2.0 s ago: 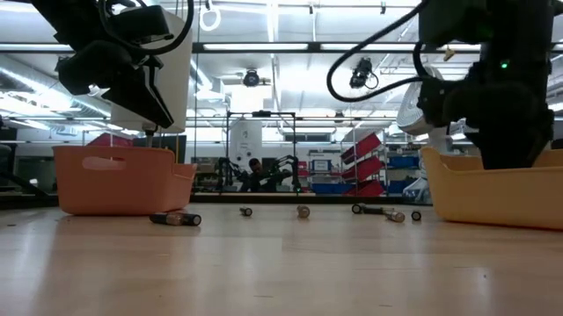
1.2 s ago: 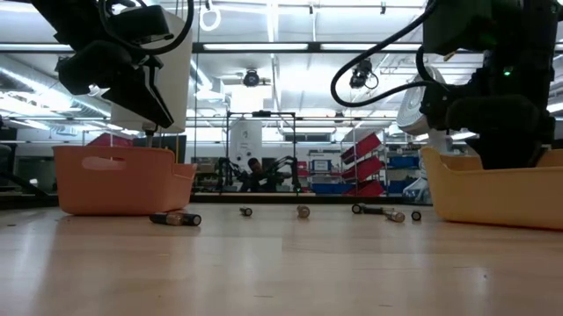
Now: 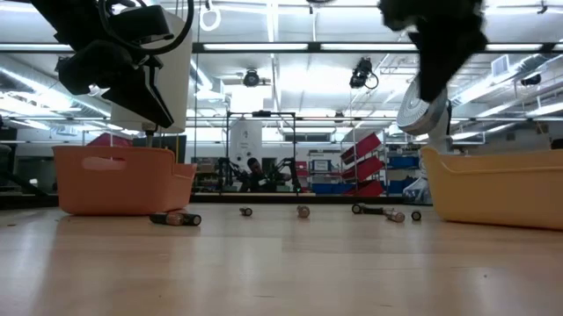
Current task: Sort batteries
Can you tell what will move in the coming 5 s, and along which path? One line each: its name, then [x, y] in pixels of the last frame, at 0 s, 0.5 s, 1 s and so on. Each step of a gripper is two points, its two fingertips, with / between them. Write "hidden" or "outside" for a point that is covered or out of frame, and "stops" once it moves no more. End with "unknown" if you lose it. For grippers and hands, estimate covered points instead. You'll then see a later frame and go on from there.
black and copper battery: [359, 208] [359, 208] [359, 208] [359, 208] [359, 208] [359, 208] [360, 208] [360, 203] [380, 181] [438, 150] [497, 118]
black and copper battery: [378, 211] [378, 211] [378, 211] [378, 211] [378, 211] [378, 211] [384, 211] stops
robot's right gripper: [424, 100]/[429, 101] [356, 106]/[363, 108] [330, 145]/[341, 146] [342, 188]/[360, 186] [348, 201]/[367, 198] [346, 211]/[366, 209] [351, 213]/[360, 213] [349, 212]/[352, 212] [337, 168]/[340, 168] [394, 110]/[396, 111] [463, 91]/[463, 92]

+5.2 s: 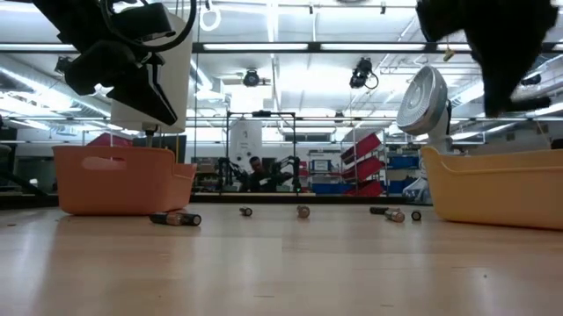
robot's right gripper: [493, 113]/[494, 114] [523, 188]/[523, 188] [524, 196]/[523, 195] [503, 147]/[503, 148] [397, 75]/[394, 79] [367, 126]/[361, 128] [383, 183]/[370, 179] [395, 196]/[377, 188] [402, 200]/[374, 190] [409, 200]/[372, 191] [420, 219]/[377, 207]

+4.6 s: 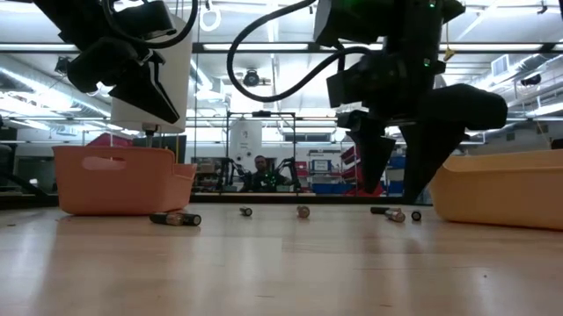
black and copper battery: [395, 215] [395, 215] [392, 215] [384, 214] [374, 214] [367, 214] [365, 214] [363, 214] [363, 214] [364, 214] [363, 202]
robot's right gripper: [409, 200]/[372, 191] [420, 223]/[378, 211] [405, 223]/[377, 213] [389, 220]/[371, 213] [372, 218]/[362, 213] [357, 215]/[356, 215] [351, 203]/[351, 203] [344, 172]/[343, 172] [366, 213]/[356, 208] [367, 220]/[365, 220] [363, 206]/[363, 206]

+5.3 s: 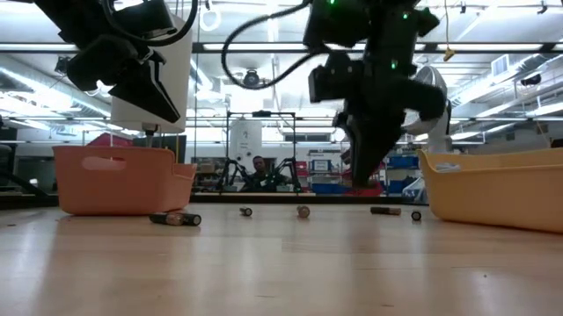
black and copper battery: [361, 183] [403, 129] [455, 113] hidden hidden hidden hidden hidden hidden hidden hidden
robot's right gripper: [358, 183]/[358, 183] [398, 109]/[397, 110] [492, 146]/[492, 146] [479, 185]/[479, 185] [490, 206]/[487, 205] [483, 202]/[472, 197] [430, 140]/[422, 139] [309, 80]/[311, 83] [320, 114]/[327, 117] [332, 139]/[339, 142] [359, 187]/[366, 187]

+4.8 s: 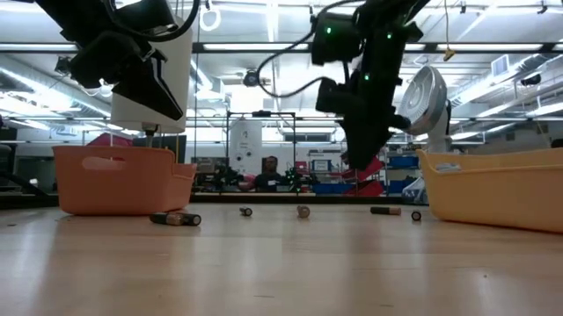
black and copper battery: [385, 211] [385, 211] [385, 211] [385, 211] [381, 211] [379, 211] [379, 211] [379, 211] [367, 192] [391, 146] [474, 142]
robot's right gripper: [353, 168]/[360, 168] [370, 201]/[377, 200] [374, 209]/[380, 207] [375, 208]/[375, 208] [368, 208]/[370, 208] [360, 209]/[367, 208] [365, 222]/[371, 220] [368, 223]/[369, 223] [359, 194]/[360, 194] [357, 139]/[357, 139] [470, 136]/[471, 137]

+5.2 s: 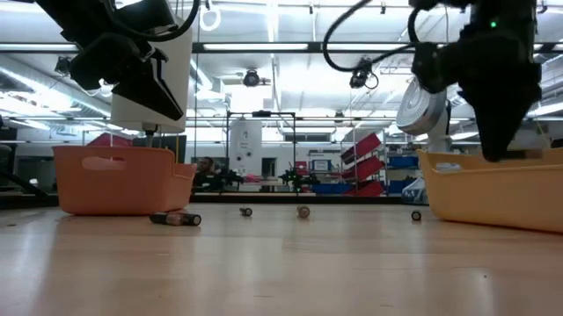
yellow plastic bin: [500, 189] [500, 189] [500, 189] [500, 189] [500, 189] [500, 189] [512, 189] [520, 189] stops
robot's right gripper: [494, 157]/[495, 158] [496, 188]/[497, 188] [494, 184]/[500, 185] [416, 107]/[419, 110] [353, 102]/[354, 104] [364, 165]/[364, 165] [420, 177]/[420, 177] [414, 177]/[412, 177] [408, 213]/[396, 210] [407, 185]/[393, 182] [428, 202]/[412, 199]

